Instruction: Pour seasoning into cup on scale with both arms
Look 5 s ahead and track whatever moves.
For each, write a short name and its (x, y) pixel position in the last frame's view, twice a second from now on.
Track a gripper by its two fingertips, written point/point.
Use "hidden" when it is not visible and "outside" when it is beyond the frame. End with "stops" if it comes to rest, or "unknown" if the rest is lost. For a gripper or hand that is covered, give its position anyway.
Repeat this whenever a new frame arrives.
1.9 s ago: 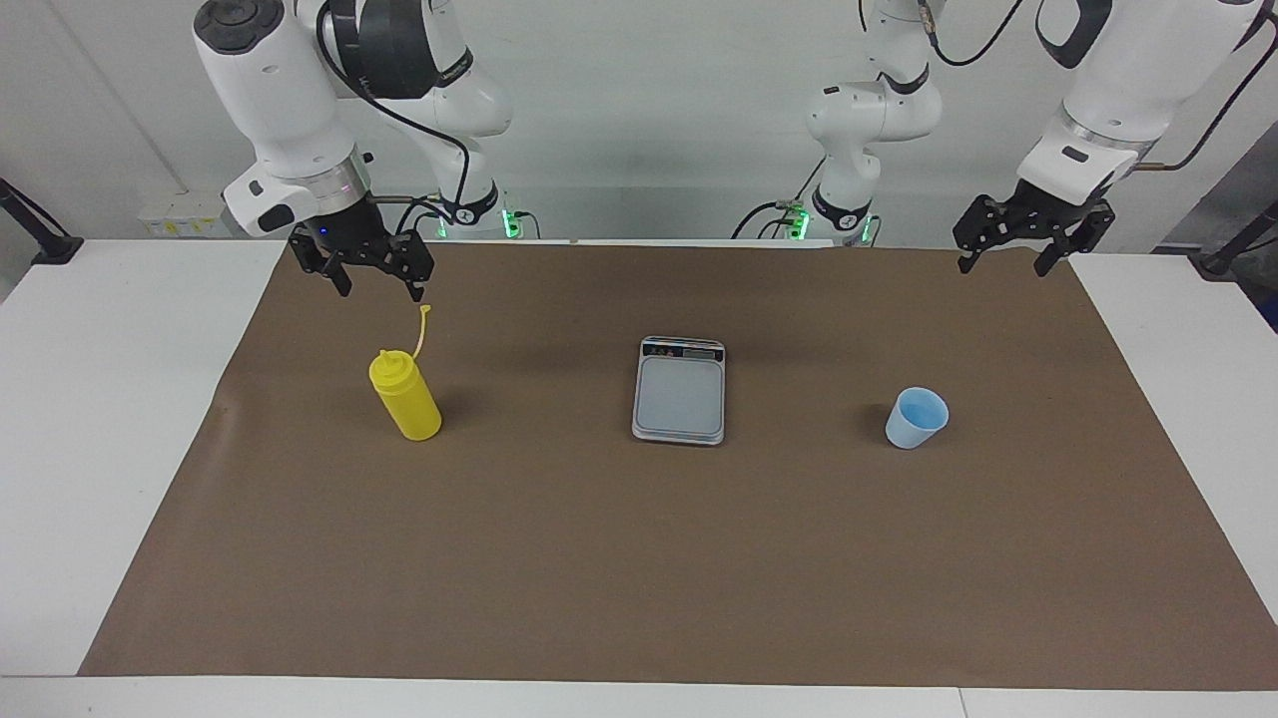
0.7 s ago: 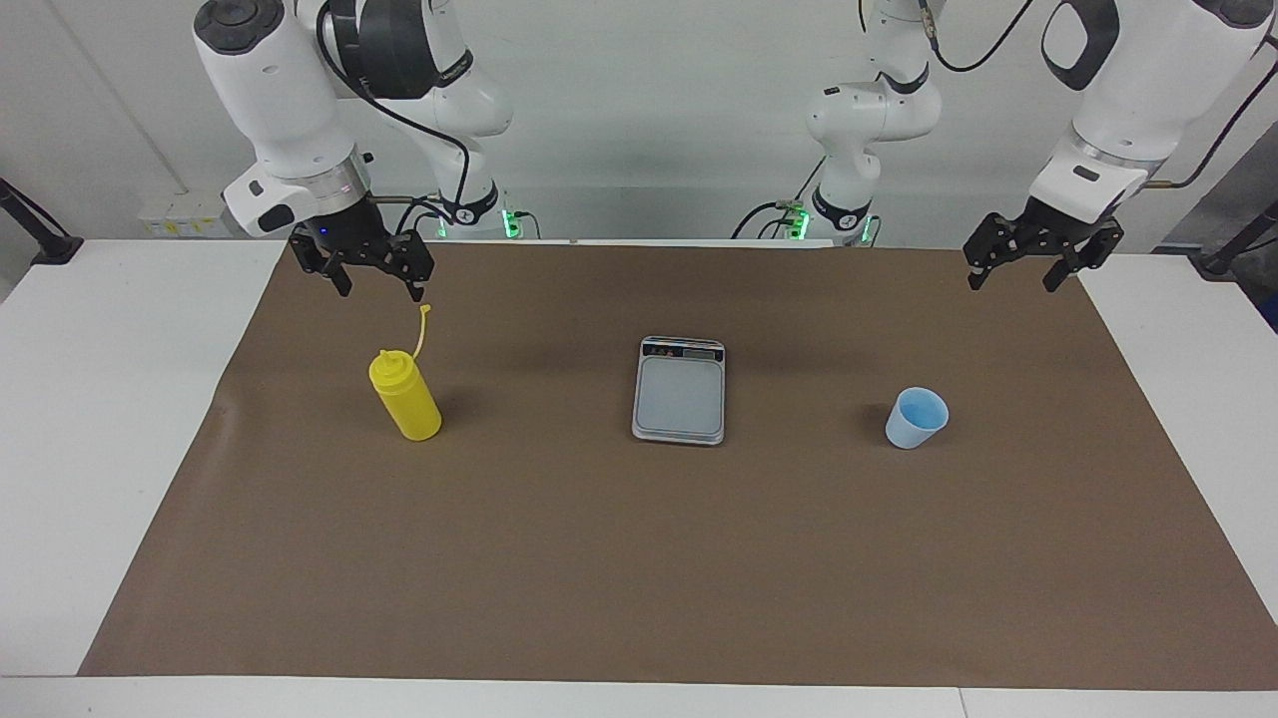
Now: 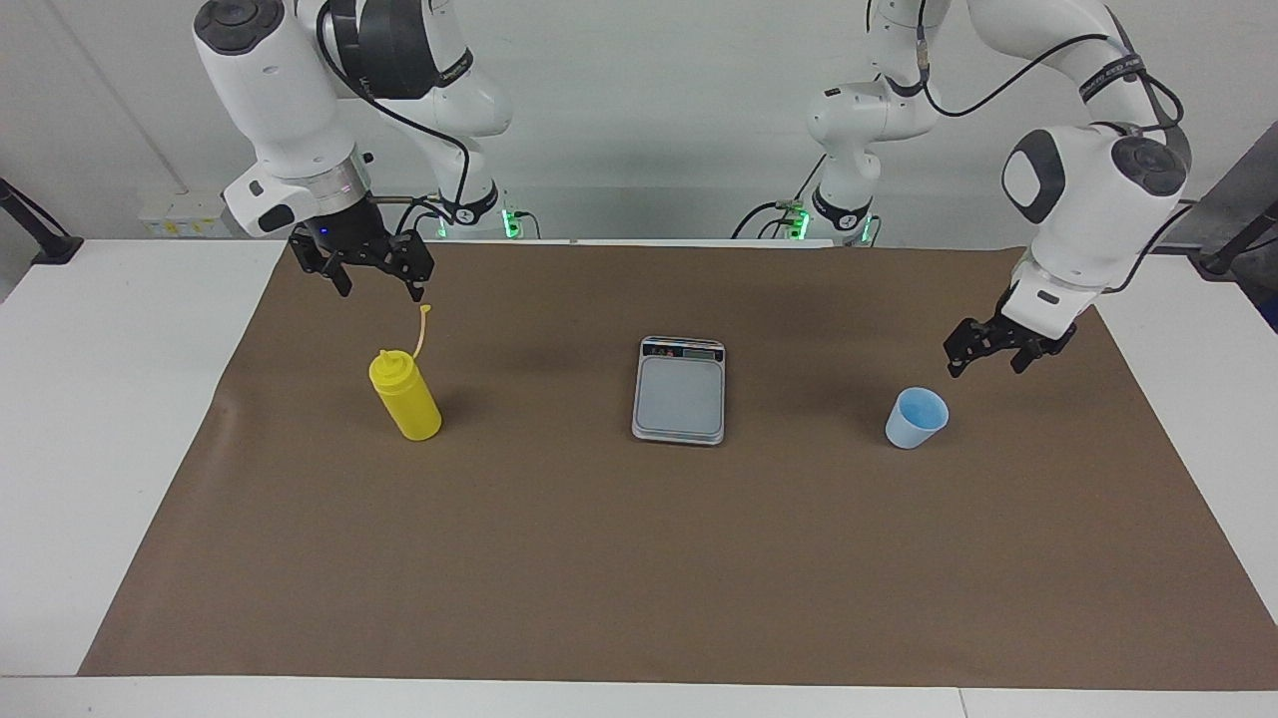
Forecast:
blue cup: (917, 417) (917, 417) (917, 417) (918, 416) (930, 404) (889, 371) (758, 367) (682, 371) stops
robot's left gripper: (960, 372)/(1018, 367) (934, 403)/(987, 396) (915, 419)/(963, 411) (923, 422)/(939, 419) (950, 408)/(952, 408) (910, 375)/(912, 375) (775, 372)/(777, 372) (703, 380)/(705, 380) (692, 384)/(694, 384) (692, 387)/(697, 387) (696, 389)/(745, 387)

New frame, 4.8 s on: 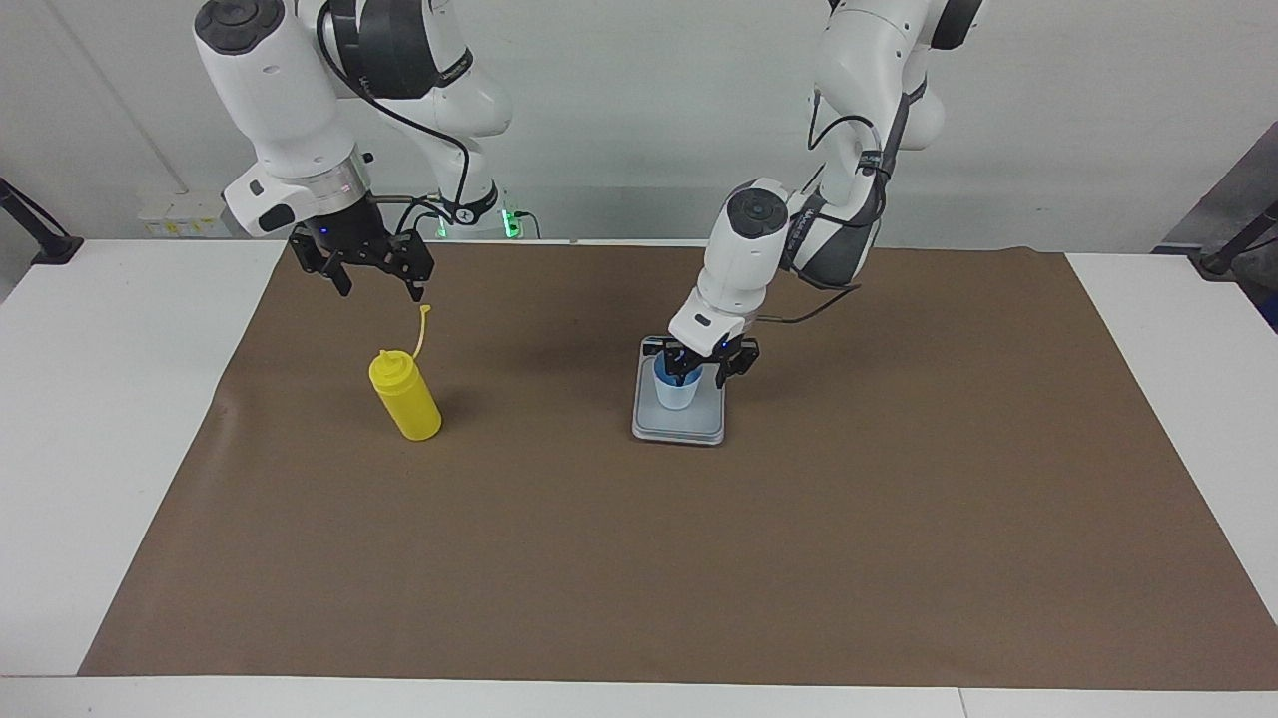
robot's left gripper: (682, 388)/(715, 387) (768, 384)/(826, 379) (903, 360)/(965, 357) (984, 330)/(1049, 330) (993, 283)/(1066, 285) (994, 279)/(1063, 278) (958, 289)/(1026, 289) (968, 291)/(1037, 289) stops
robot's right gripper: (349, 291)/(416, 296) (349, 291)/(416, 296) (349, 291)/(416, 296) (349, 291)/(416, 295) (347, 296)/(417, 288) (316, 328)/(382, 299) (307, 368)/(358, 325) (324, 411)/(365, 364) (357, 426)/(390, 379) (388, 432)/(415, 384) (415, 434)/(439, 385)

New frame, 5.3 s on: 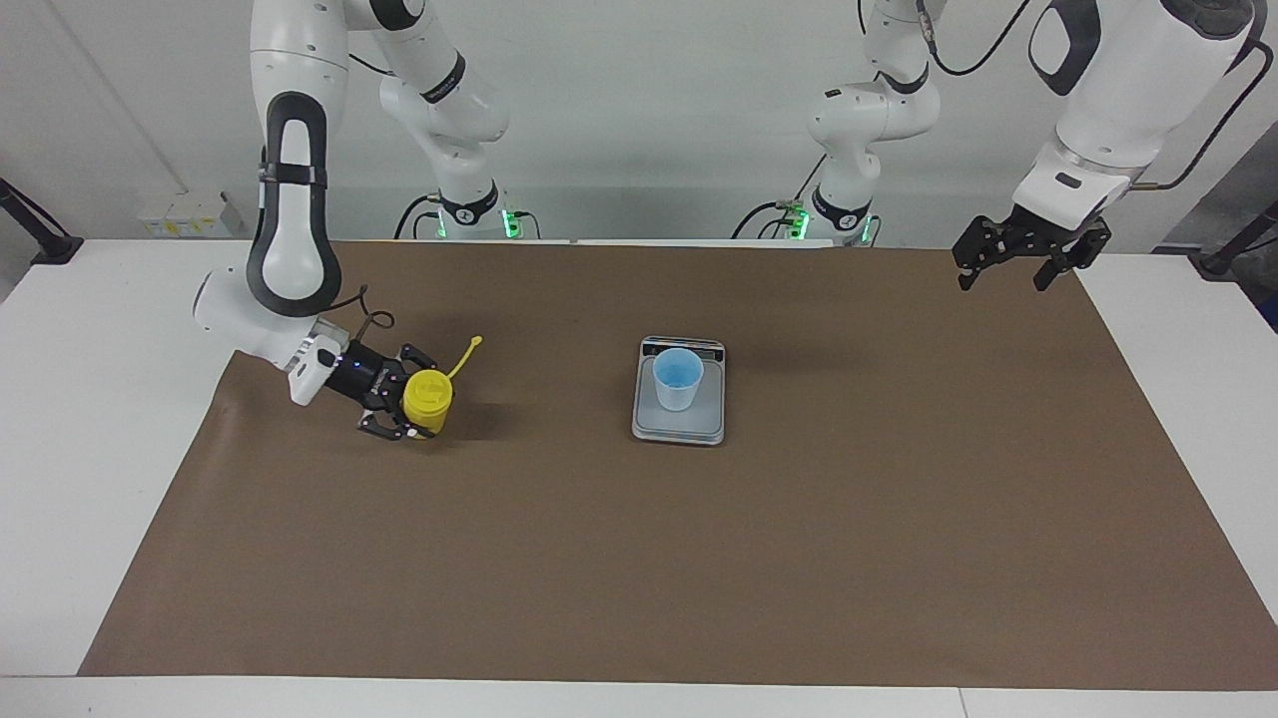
yellow squeeze bottle: (425, 401) (448, 399) (502, 383) (539, 372) (555, 359) (579, 361) (611, 359) (624, 357) (625, 352) (598, 351) (553, 347)
robot's right gripper: (433, 436)/(452, 398) (453, 435)/(469, 403) (499, 414)/(509, 388) (529, 401)/(535, 378) (540, 390)/(540, 367) (574, 390)/(563, 370) (613, 386)/(596, 371) (625, 388)/(602, 375) (629, 381)/(606, 369) (599, 381)/(581, 368) (534, 376)/(535, 357)

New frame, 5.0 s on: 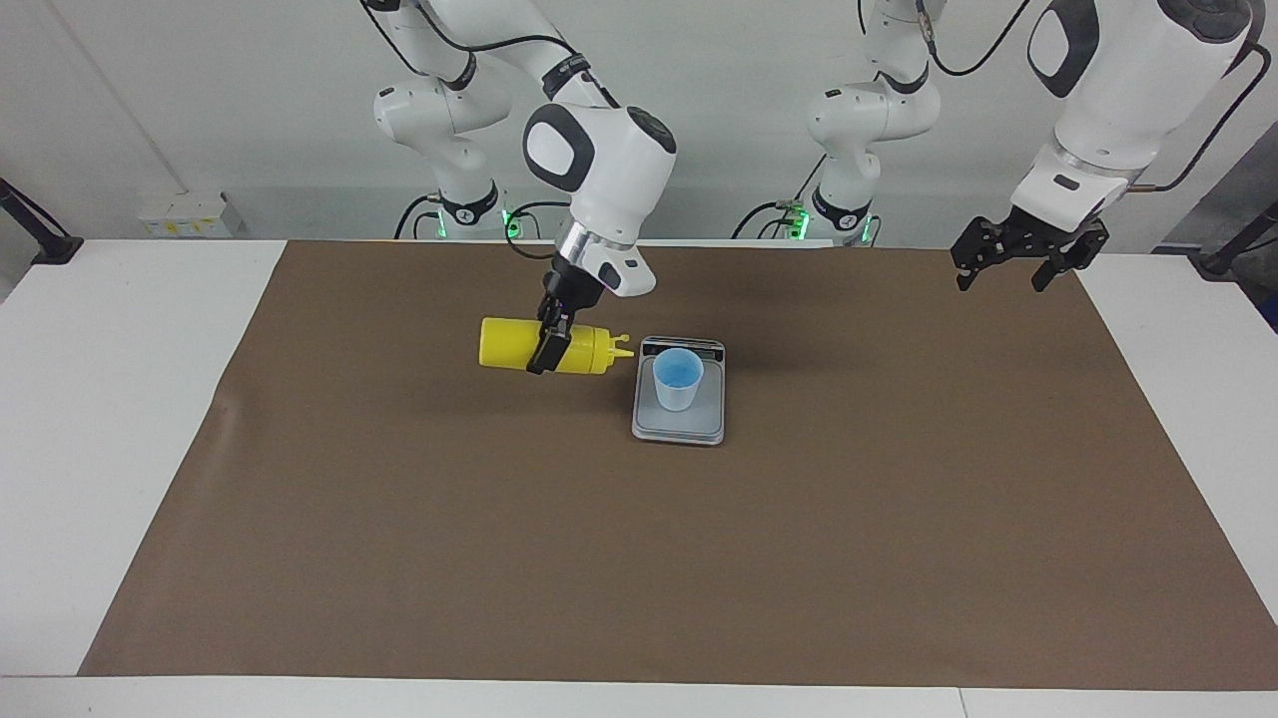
yellow squeeze bottle: (549, 347) (519, 353) (479, 370) (451, 385) (440, 396) (438, 406) (441, 413) (438, 412) stops
robot's right gripper: (531, 376)/(533, 357) (502, 381)/(513, 359) (453, 399)/(468, 374) (442, 421)/(459, 395) (445, 428)/(462, 403) (447, 438)/(464, 414) (449, 449)/(473, 419) (424, 454)/(462, 409) (412, 441)/(445, 396) (385, 423)/(414, 378) (359, 413)/(396, 368)

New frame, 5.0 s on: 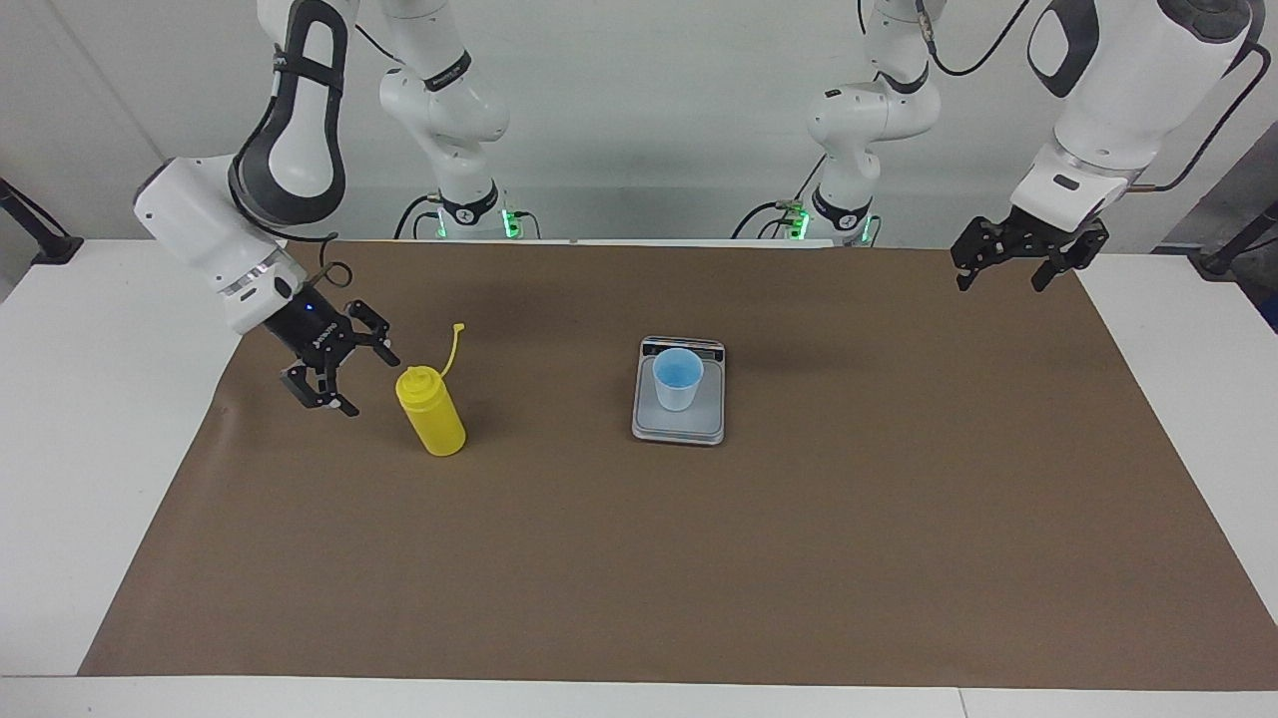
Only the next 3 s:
robot's right gripper: (356, 413)/(394, 367) (378, 387)/(426, 343) (390, 343)/(455, 314) (379, 302)/(454, 294) (376, 289)/(446, 291) (375, 285)/(444, 287) (366, 288)/(435, 287)

